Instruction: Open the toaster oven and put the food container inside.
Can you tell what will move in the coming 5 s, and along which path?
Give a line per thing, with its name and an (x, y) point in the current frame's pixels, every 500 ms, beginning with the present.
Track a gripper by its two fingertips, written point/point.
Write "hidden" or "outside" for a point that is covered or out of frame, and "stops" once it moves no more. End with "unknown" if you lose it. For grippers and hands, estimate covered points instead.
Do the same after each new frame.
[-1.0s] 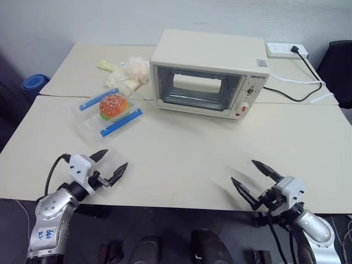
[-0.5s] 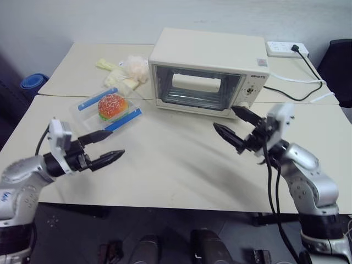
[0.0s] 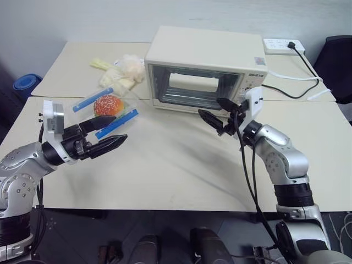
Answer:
glass toaster oven door: (193, 90) (193, 91) (192, 90) (191, 90) (191, 90) (189, 107) (190, 109) (191, 115) (190, 122) (190, 129) (189, 130)
left gripper: (116, 117)/(128, 136) (117, 120)/(129, 137) (119, 101)/(124, 106) (124, 105)/(131, 113) (127, 113)/(137, 129) (125, 108)/(129, 112) (139, 84)/(141, 86) (157, 98)/(159, 101) (159, 115)/(161, 117) (161, 132)/(162, 134) (136, 131)/(139, 135)
right gripper: (198, 110)/(217, 100) (192, 103)/(215, 91) (187, 136)/(203, 119) (199, 110)/(219, 96) (194, 101)/(215, 87) (191, 137)/(209, 117) (192, 138)/(210, 118) (201, 148)/(216, 126) (220, 155)/(237, 134) (240, 162)/(257, 141) (232, 163)/(247, 140)

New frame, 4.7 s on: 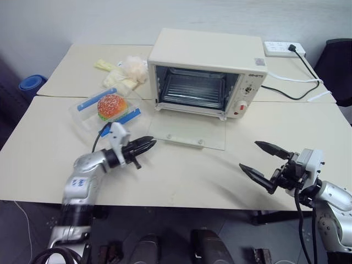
glass toaster oven door: (188, 130) (189, 131) (189, 131) (189, 131) (193, 131) (193, 131) (192, 131) (194, 131) (196, 131) (193, 131) (189, 130)
clear food container with burger: (106, 113) (107, 113) (108, 112) (108, 113) (107, 111) (149, 115) (181, 117) (186, 117) (192, 116) (193, 104) (194, 89)
left gripper: (153, 137)/(157, 141) (125, 127)/(128, 131) (97, 117)/(99, 121) (86, 115)/(88, 119) (83, 108)/(84, 111) (122, 103)/(123, 106) (149, 110)/(150, 113) (149, 123)/(150, 125) (149, 135)/(150, 137) (163, 117)/(165, 119) (172, 94)/(174, 96)
right gripper: (239, 164)/(255, 142) (227, 163)/(241, 138) (215, 162)/(228, 135) (211, 163)/(223, 136) (217, 163)/(230, 137) (228, 165)/(244, 141) (225, 164)/(240, 145) (214, 160)/(222, 147) (202, 156)/(205, 150) (201, 131)/(203, 129) (203, 107)/(204, 104)

